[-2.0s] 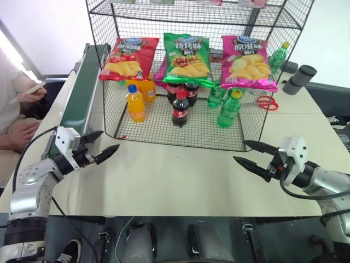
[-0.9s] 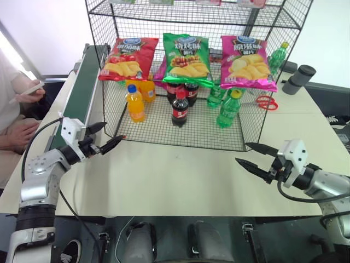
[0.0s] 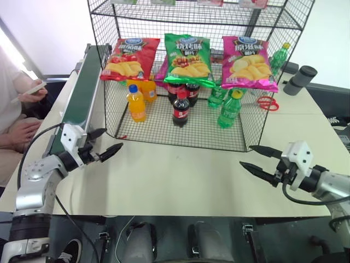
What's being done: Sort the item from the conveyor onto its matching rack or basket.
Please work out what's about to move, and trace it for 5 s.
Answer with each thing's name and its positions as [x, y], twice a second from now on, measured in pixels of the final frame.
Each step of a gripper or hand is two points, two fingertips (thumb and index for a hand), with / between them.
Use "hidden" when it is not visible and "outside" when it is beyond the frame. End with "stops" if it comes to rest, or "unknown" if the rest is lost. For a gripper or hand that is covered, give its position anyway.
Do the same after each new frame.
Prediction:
green chip bag: [189, 60] [188, 60] [139, 60] [90, 59] [45, 64] [66, 62] [87, 60] [90, 61] [86, 67] [83, 74] [79, 82]
white smartphone: [30, 91] [33, 94] hidden hidden hidden hidden hidden [36, 101] [32, 97] [27, 96] [25, 95]
left gripper: [107, 129]/[124, 143] [110, 130]/[126, 144] [111, 127]/[127, 141] [112, 125]/[128, 139] [113, 126]/[129, 140] [114, 126]/[129, 140] [115, 126]/[130, 140] [116, 131]/[130, 144] [117, 133]/[131, 145] [110, 130]/[126, 141] [91, 123]/[109, 128]
right gripper: [249, 146]/[239, 162] [249, 147]/[239, 162] [249, 144]/[239, 159] [249, 140]/[239, 156] [249, 140]/[239, 156] [249, 138]/[240, 154] [250, 137]/[241, 153] [250, 142]/[241, 157] [250, 142]/[240, 158] [230, 143]/[224, 160] [211, 140]/[206, 157]
hand on the left: [38, 120]/[42, 123] outside outside [57, 35]/[75, 27] [38, 32]/[47, 30] [66, 46]/[73, 49] [94, 61]/[100, 68] [86, 69]/[90, 63] [26, 122]/[29, 130] [28, 125]/[31, 135] [31, 127]/[34, 136]
hand on the right: [41, 82]/[20, 98] [45, 82]/[26, 100] outside outside outside outside outside [45, 95]/[33, 108] [40, 83]/[25, 105] [36, 85]/[18, 104] [34, 87]/[13, 103]

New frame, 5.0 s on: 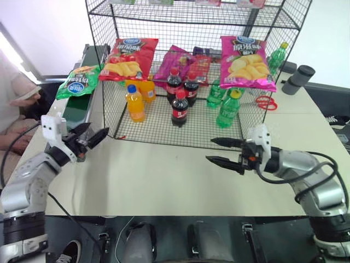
green chip bag: [79, 82] [77, 91] [74, 100] [72, 111] [67, 123] [64, 133] [63, 138] [64, 133] [66, 129] [69, 123] [134, 134]
white smartphone: [25, 95] [23, 96] [19, 96] [18, 97] [15, 99] [15, 99] [15, 98] [16, 99] [20, 97] [23, 95] [35, 87]
left gripper: [91, 123]/[109, 128] [72, 130]/[89, 131] [61, 139]/[69, 138] [22, 148]/[53, 151] [28, 145]/[48, 167] [48, 139]/[63, 159] [57, 144]/[63, 157] [63, 146]/[64, 151] [63, 140]/[63, 144] [62, 129]/[60, 133] [114, 136]/[111, 139]
right gripper: [211, 140]/[206, 157] [202, 132]/[196, 156] [195, 132]/[190, 156] [191, 134]/[186, 158] [183, 141]/[182, 167] [178, 145]/[176, 172] [180, 143]/[177, 171] [179, 142]/[177, 170] [181, 140]/[178, 167] [184, 138]/[180, 164] [202, 135]/[203, 153]
hand on the left: [31, 127]/[34, 136] [26, 129]/[30, 139] [25, 130]/[30, 140] [10, 141]/[20, 146] [4, 148]/[11, 152] outside outside outside outside outside [8, 139]/[14, 142]
hand on the right: [34, 87]/[13, 103] [33, 87]/[11, 102] [29, 87]/[6, 102] [29, 87]/[4, 102] [27, 88]/[3, 104] [26, 88]/[3, 104] [26, 87]/[3, 104] [27, 88]/[3, 104] [29, 88]/[5, 103] [32, 87]/[9, 102] [45, 77]/[24, 93]

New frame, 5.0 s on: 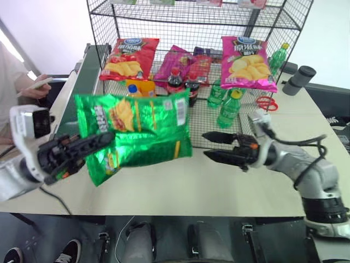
green chip bag: [134, 134] [151, 122] [157, 130] [154, 133] [155, 122] [160, 117] [162, 123] [167, 128] [189, 132] [185, 61] [186, 53]
white smartphone: [35, 87] [31, 88] stops
left gripper: [114, 136]/[111, 139] [134, 123]/[131, 127] [139, 127]/[136, 131] [139, 126]/[136, 130] [142, 125]/[139, 130] [138, 117]/[135, 122] [135, 122]/[132, 127] [139, 123]/[136, 128] [124, 130]/[126, 134] [119, 117]/[134, 127] [124, 117]/[142, 128]
right gripper: [202, 135]/[203, 153] [202, 130]/[203, 144] [198, 135]/[205, 146] [192, 148]/[196, 159] [184, 147]/[182, 150] [194, 135]/[196, 137] [196, 138]/[201, 135] [188, 141]/[188, 139] [204, 140]/[205, 144] [218, 67]/[213, 80] [208, 55]/[206, 65]
hand on the left: [8, 139]/[14, 142] [8, 144]/[15, 147] [5, 146]/[11, 151] [5, 144]/[12, 149] [5, 144]/[11, 149] [5, 144]/[11, 149] [8, 145]/[16, 150] [13, 148]/[21, 152] [15, 148]/[23, 152] [24, 117]/[38, 124] [24, 101]/[36, 107]
hand on the right: [45, 77]/[24, 93] [40, 78]/[19, 96] [38, 78]/[20, 95] [40, 78]/[20, 95] [36, 79]/[19, 96] [38, 78]/[17, 95] [36, 78]/[19, 95] [38, 83]/[19, 92] [37, 78]/[19, 93] stops

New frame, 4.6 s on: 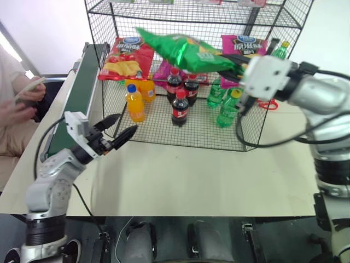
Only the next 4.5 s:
green chip bag: [187, 53] [185, 53] [184, 53] [181, 54] [180, 53] [180, 48] [185, 51] [186, 53] [185, 59] [185, 61]
left gripper: [121, 115]/[138, 126] [125, 117]/[143, 128] [130, 120]/[148, 131] [134, 122]/[152, 133] [136, 123]/[154, 134] [139, 124]/[156, 136] [140, 123]/[157, 135] [141, 123]/[159, 135] [137, 124]/[155, 137] [111, 134]/[129, 146]
right gripper: [214, 55]/[212, 66] [207, 55]/[204, 65] [199, 55]/[196, 63] [192, 56]/[189, 63] [190, 59]/[188, 64] [188, 58]/[186, 62] [191, 59]/[188, 64] [190, 52]/[181, 74] [197, 77]/[186, 99] [240, 145]/[231, 167]
hand on the left: [24, 105]/[36, 111] [25, 101]/[36, 106] [26, 96]/[37, 101] [27, 92]/[37, 96] [27, 92]/[37, 96] [27, 91]/[38, 95] [27, 91]/[37, 96] [27, 97]/[37, 102] [30, 121]/[37, 126] [31, 123]/[38, 127]

